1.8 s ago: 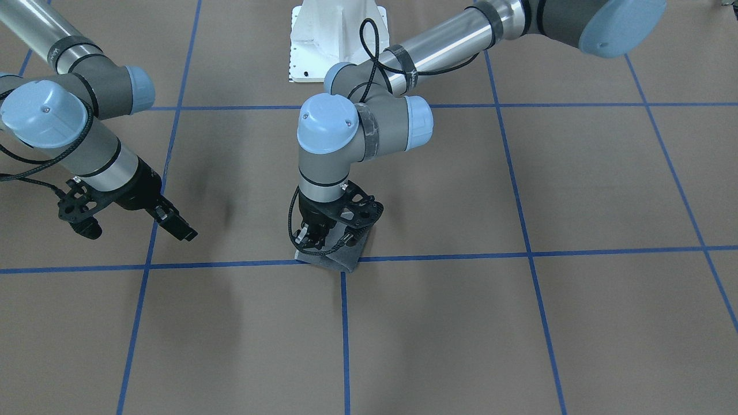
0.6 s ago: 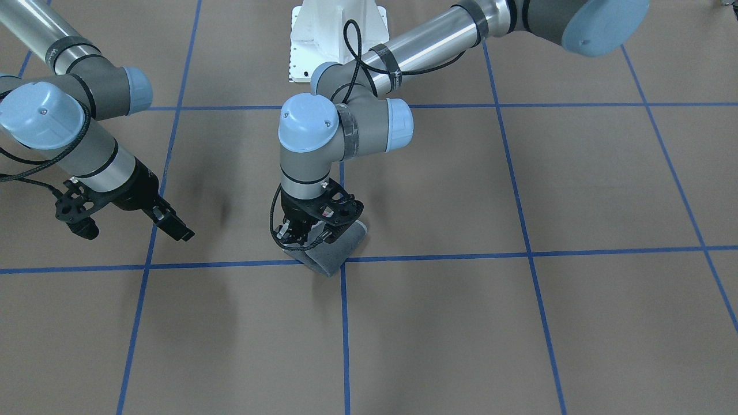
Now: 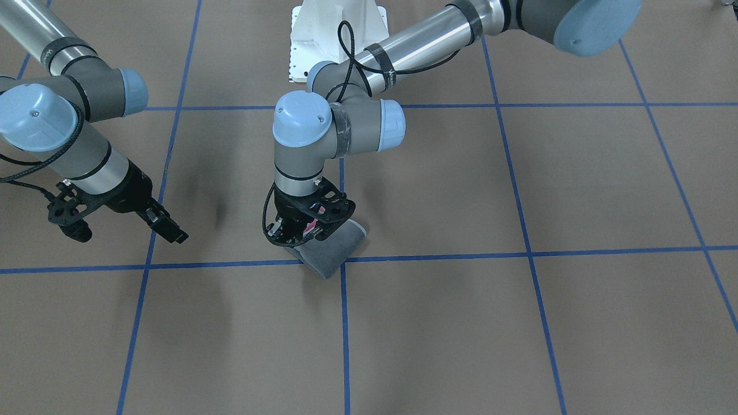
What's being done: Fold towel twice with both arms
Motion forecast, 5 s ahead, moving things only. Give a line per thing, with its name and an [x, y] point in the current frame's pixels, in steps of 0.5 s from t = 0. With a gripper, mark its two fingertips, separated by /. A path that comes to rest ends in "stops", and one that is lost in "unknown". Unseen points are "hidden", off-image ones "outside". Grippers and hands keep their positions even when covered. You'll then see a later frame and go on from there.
robot's left gripper: [295, 241]/[290, 245] [299, 225]/[267, 248] [350, 207]/[319, 229] [397, 197]/[370, 219] [415, 196]/[389, 217] [421, 195]/[395, 216] [420, 197]/[394, 218] [412, 215]/[384, 237] [358, 240]/[326, 260] [333, 251]/[301, 269] [332, 257]/[300, 274]
robot's right gripper: [185, 239]/[161, 212] [185, 241]/[161, 214] [219, 249]/[197, 220] [272, 259]/[250, 230] [318, 250]/[301, 222] [343, 237]/[330, 209] [352, 240]/[339, 212] [315, 247]/[302, 215] [228, 257]/[216, 222] [197, 261]/[184, 226] [190, 262]/[178, 227]

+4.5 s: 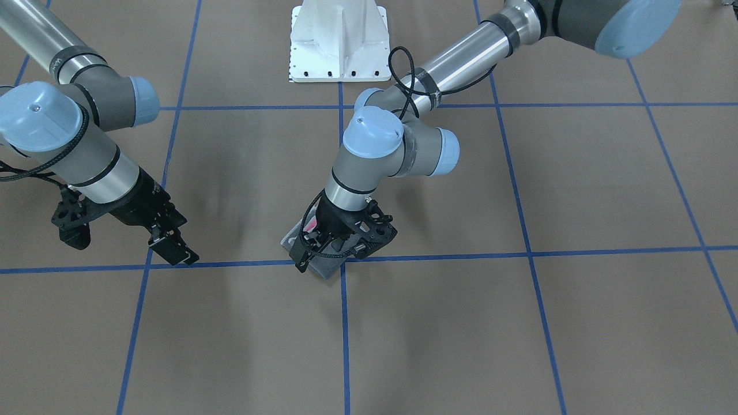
robot's left gripper: [333, 251]/[301, 269] [332, 257]/[300, 274] [331, 256]/[298, 274] [351, 241]/[319, 260] [353, 229]/[322, 247] [355, 230]/[323, 248] [386, 229]/[356, 247] [430, 220]/[403, 238] [447, 220]/[422, 239] stops
robot's right gripper: [197, 261]/[184, 226] [190, 262]/[178, 227] [186, 264]/[174, 229] [183, 267]/[172, 231] [183, 267]/[172, 231] [183, 267]/[172, 231] [198, 265]/[187, 229] [279, 251]/[269, 216] [344, 241]/[341, 210] [353, 229]/[350, 201] [345, 228]/[343, 205]

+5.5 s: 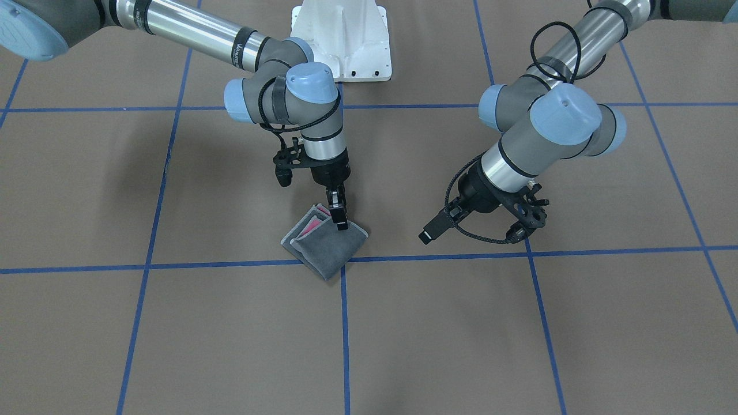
robot's left gripper: [448, 221]/[423, 240] [448, 221]/[423, 240] [447, 220]/[422, 239] [447, 220]/[422, 239] [447, 220]/[422, 240] [447, 220]/[422, 240] [455, 223]/[430, 241] [548, 221]/[517, 226] [665, 194]/[625, 190] outside/[705, 168] outside/[723, 153]
robot's right gripper: [342, 229]/[341, 214] [340, 228]/[339, 224] [338, 225]/[338, 225] [330, 216]/[330, 216] [324, 221]/[324, 221] [323, 231]/[321, 219] [295, 238]/[291, 224] [213, 222]/[198, 196] [101, 209]/[67, 195] outside outside

